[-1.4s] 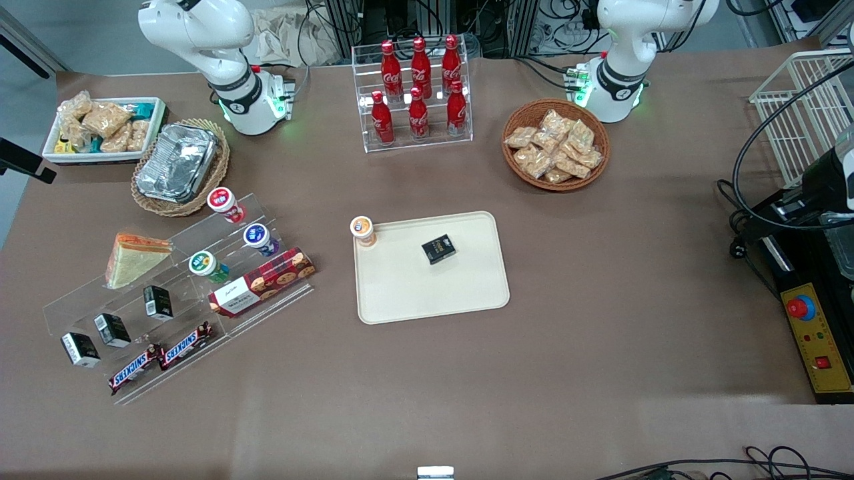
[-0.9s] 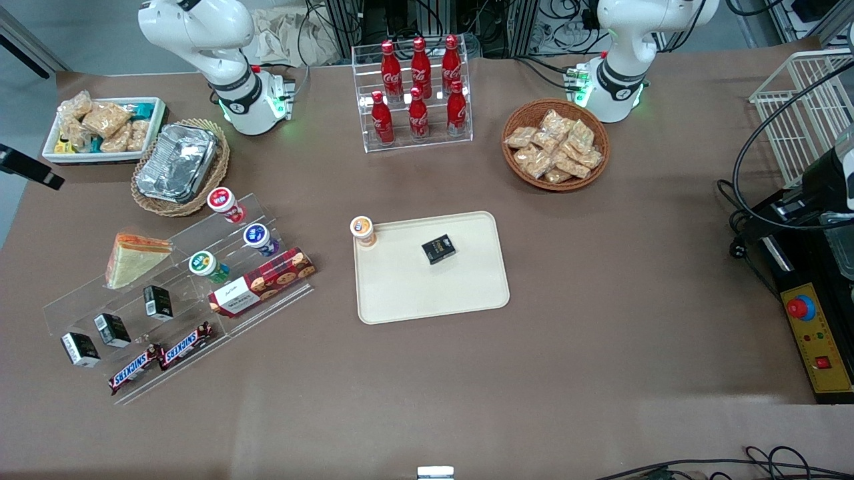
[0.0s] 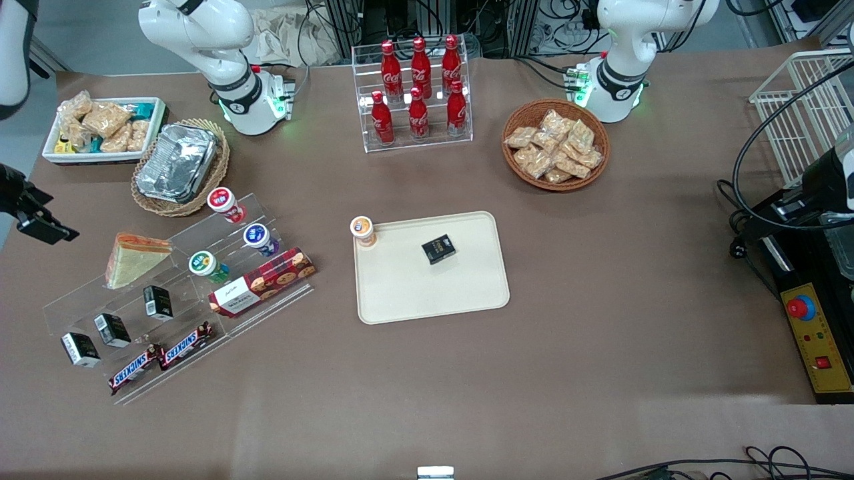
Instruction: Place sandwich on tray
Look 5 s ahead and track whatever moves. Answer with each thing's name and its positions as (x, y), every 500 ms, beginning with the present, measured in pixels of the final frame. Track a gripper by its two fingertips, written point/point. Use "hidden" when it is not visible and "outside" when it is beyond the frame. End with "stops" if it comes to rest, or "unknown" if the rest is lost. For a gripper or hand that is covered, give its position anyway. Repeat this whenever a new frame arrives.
wrapped triangular sandwich: (135, 257) (135, 257) (135, 257) (135, 257) (135, 258) (134, 259) (118, 257) (82, 248) (153, 260) (224, 273) (303, 287)
gripper: (51, 202)/(75, 236) (76, 221)/(92, 253) (104, 232)/(116, 262) (114, 239)/(124, 268) (124, 246)/(132, 273) (131, 257)/(135, 269) (115, 255)/(120, 266) (72, 246)/(80, 250) (103, 254)/(114, 255) (188, 260)/(199, 257) (290, 279)/(301, 273)

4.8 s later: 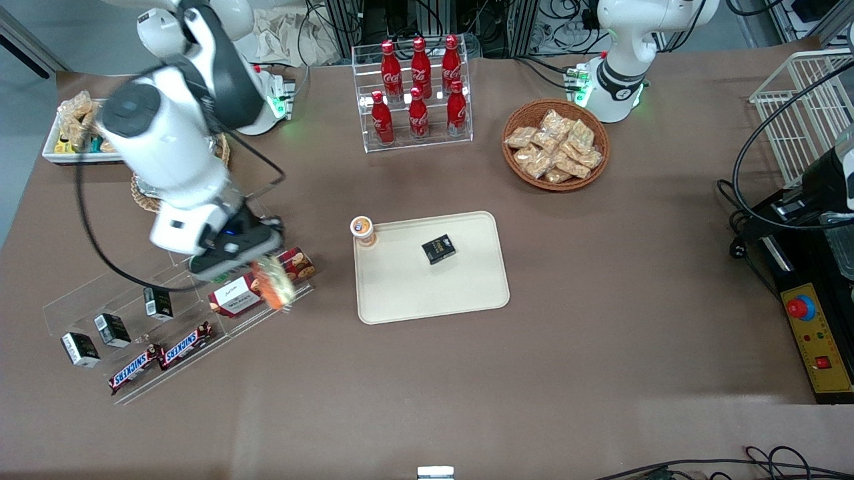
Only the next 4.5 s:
wrapped triangular sandwich: (272, 281) (364, 296) (411, 298) (419, 296) stops
gripper: (259, 269)/(270, 264) (352, 285)/(360, 278) (397, 293)/(401, 285) (412, 298)/(415, 290) (414, 297)/(415, 289) (420, 298)/(421, 290) (422, 309)/(424, 282) (417, 313)/(425, 279) (366, 313)/(388, 277) (249, 294)/(291, 265)

